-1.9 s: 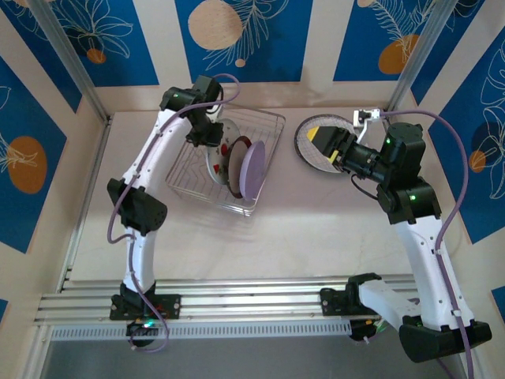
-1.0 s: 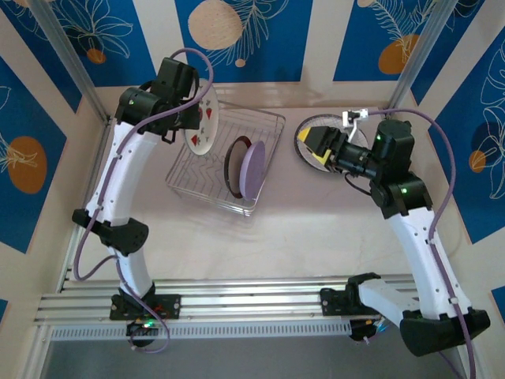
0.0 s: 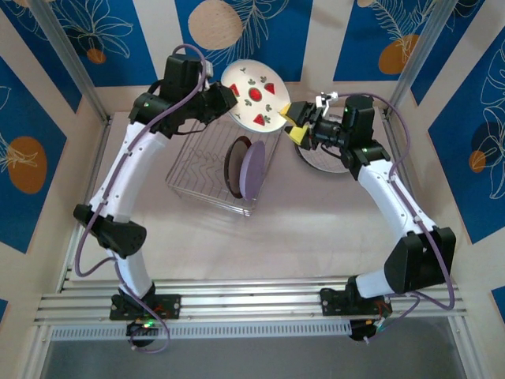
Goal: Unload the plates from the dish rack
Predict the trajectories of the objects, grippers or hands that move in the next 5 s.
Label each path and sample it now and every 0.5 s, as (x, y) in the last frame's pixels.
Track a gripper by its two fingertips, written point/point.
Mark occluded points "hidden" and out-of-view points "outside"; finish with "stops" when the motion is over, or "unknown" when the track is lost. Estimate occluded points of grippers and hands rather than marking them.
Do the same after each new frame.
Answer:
white plate with strawberry pattern: (256, 96) (262, 94) (268, 92) (289, 96) (310, 100) (316, 163) (315, 198) (313, 207) (312, 212) (307, 208) (305, 208)
robot's left gripper: (234, 102)/(236, 101) (242, 107)/(244, 105) (247, 104)/(248, 102) (246, 108)/(254, 95) (239, 108)/(254, 92) (236, 110)/(256, 106) (242, 130)/(261, 136) (231, 142)/(250, 152) stops
robot's right gripper: (281, 113)/(285, 128) (282, 105)/(284, 120) (284, 109)/(284, 112) (288, 110)/(289, 112) (325, 119)/(325, 122) (332, 181)/(332, 183) (327, 215)/(328, 217) (325, 219)/(326, 222) (324, 223)/(325, 225) (319, 219)/(320, 221) (316, 217)/(322, 229)

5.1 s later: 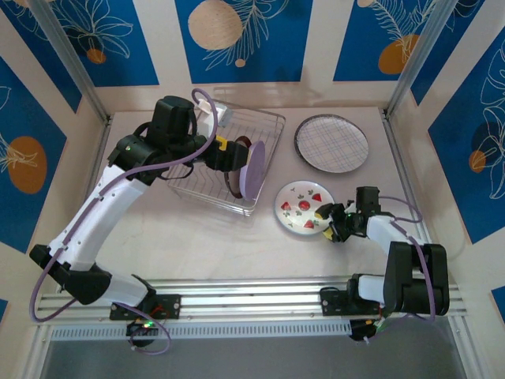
cream plate with dark red rim: (239, 167) (239, 167) (239, 167) (239, 167) (239, 167) (239, 167) (239, 167) (238, 165) (236, 162) (234, 158) (224, 147)
robot's left gripper: (230, 145)/(250, 154) (228, 148)/(248, 157) (218, 152)/(241, 155) (222, 155)/(240, 155) (222, 153)/(239, 153) (225, 155)/(238, 156) (227, 158)/(239, 158) (230, 159)/(236, 159) (228, 156)/(235, 157) (224, 147)/(229, 149) (213, 138)/(219, 140)
robot's right gripper: (316, 215)/(323, 229) (322, 212)/(332, 229) (327, 164)/(340, 180) (312, 138)/(323, 147) (312, 140)/(321, 147) (311, 141)/(319, 148) (311, 141)/(319, 148) (311, 141)/(319, 148) stops

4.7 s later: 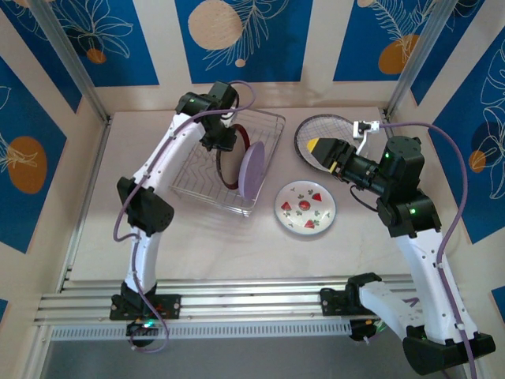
cream plate with dark red rim: (233, 156) (217, 139) (222, 124) (244, 111) (260, 109) (266, 107) (271, 102) (284, 126) (298, 153) (313, 180) (313, 192)
robot's left gripper: (223, 146)/(228, 147) (205, 130)/(211, 132) (201, 118)/(207, 118) (223, 106)/(228, 103) (239, 111)/(243, 108) (247, 111)/(250, 107) (251, 110)/(254, 105) (248, 111)/(259, 92) (236, 109)/(254, 95) (226, 116)/(248, 117) (216, 133)/(237, 140)
robot's right gripper: (309, 144)/(317, 151) (308, 144)/(316, 152) (299, 142)/(307, 152) (283, 134)/(289, 149) (279, 121)/(282, 137) (278, 120)/(280, 131) (282, 119)/(282, 124) (297, 120)/(297, 125) (331, 149)/(332, 153) (326, 192)/(327, 197) (321, 211)/(323, 215)

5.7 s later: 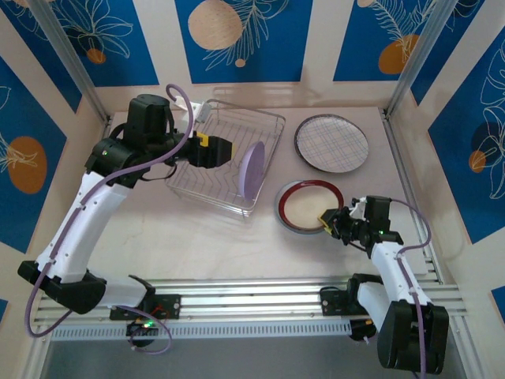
robot's left gripper: (214, 142)/(234, 149) (215, 143)/(235, 149) (215, 141)/(235, 147) (214, 142)/(234, 148) (214, 142)/(234, 148) (214, 142)/(234, 148) (220, 145)/(238, 152) (221, 144)/(239, 151) (224, 149)/(247, 154) (235, 157)/(256, 164) (242, 160)/(258, 166)
robot's right gripper: (320, 216)/(322, 220) (320, 218)/(322, 222) (318, 218)/(320, 223) (315, 221)/(320, 230) (316, 218)/(323, 229) (315, 215)/(324, 228) (316, 214)/(328, 228) (321, 207)/(336, 226) (322, 156)/(337, 173) (320, 157)/(333, 171) (319, 157)/(331, 171)

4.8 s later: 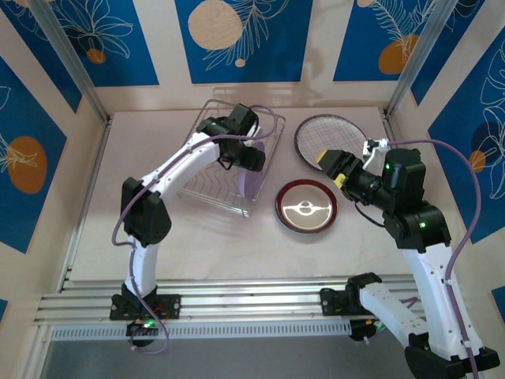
purple plate: (252, 171) (252, 171) (252, 171) (253, 171) (253, 171) (252, 165) (252, 154) (252, 142) (258, 136) (270, 135) (283, 145)
robot's left gripper: (240, 160)/(259, 166) (245, 161)/(255, 165) (247, 155)/(255, 159) (247, 162)/(255, 165) (245, 158)/(249, 161) (242, 151)/(245, 153) (232, 137)/(236, 139) (226, 130)/(231, 131) (240, 129)/(244, 128) (253, 132)/(257, 130) (249, 133)/(264, 125)
robot's right gripper: (319, 157)/(331, 171) (318, 159)/(329, 172) (318, 159)/(329, 173) (317, 160)/(328, 173) (317, 159)/(328, 173) (317, 161)/(328, 175) (314, 163)/(325, 177) (298, 159)/(307, 174) (286, 152)/(294, 168) (286, 148)/(289, 157) (293, 151)/(294, 154)

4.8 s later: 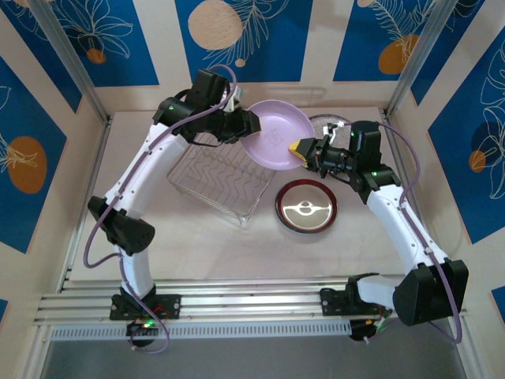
purple plate: (277, 135) (290, 157) (303, 178) (311, 196) (311, 202) stops
robot's left gripper: (252, 133)/(260, 130) (241, 130)/(262, 122) (216, 132)/(243, 132) (207, 152)/(231, 160) (201, 159)/(223, 169) (201, 160)/(223, 170) (201, 160)/(223, 170) (200, 162)/(223, 172) (199, 163)/(222, 173) (156, 155)/(185, 147) (105, 194)/(130, 175)
robot's right gripper: (290, 149)/(291, 152) (307, 150)/(308, 153) (324, 186)/(326, 189) (324, 208)/(326, 212) (324, 212)/(325, 215) (323, 213)/(325, 216) (320, 215)/(325, 222) (322, 210)/(331, 223) (325, 211)/(336, 224) (336, 178)/(356, 200) (357, 179)/(384, 195)

